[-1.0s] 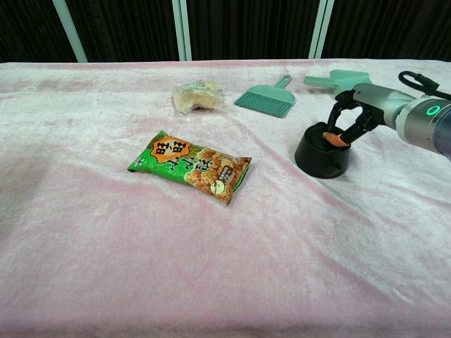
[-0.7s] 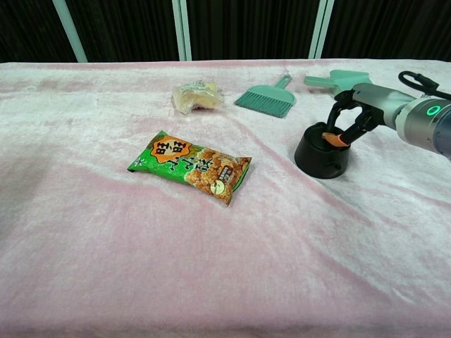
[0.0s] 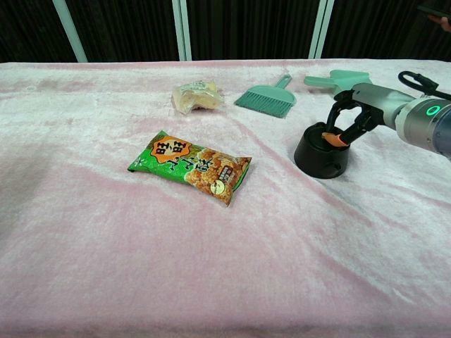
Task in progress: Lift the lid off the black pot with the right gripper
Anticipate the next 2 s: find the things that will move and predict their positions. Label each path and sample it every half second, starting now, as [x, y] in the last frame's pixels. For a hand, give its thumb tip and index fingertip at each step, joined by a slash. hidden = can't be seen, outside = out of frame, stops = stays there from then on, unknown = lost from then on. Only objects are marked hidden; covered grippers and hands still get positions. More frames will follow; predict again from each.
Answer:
black round pot lid: [325, 137] [325, 120] [383, 104] [412, 159] [407, 187]
five-fingered robot hand: [323, 134]/[328, 132] [323, 115]/[328, 111] [381, 97]/[386, 94] [410, 153]/[414, 150] [405, 182]/[409, 179]

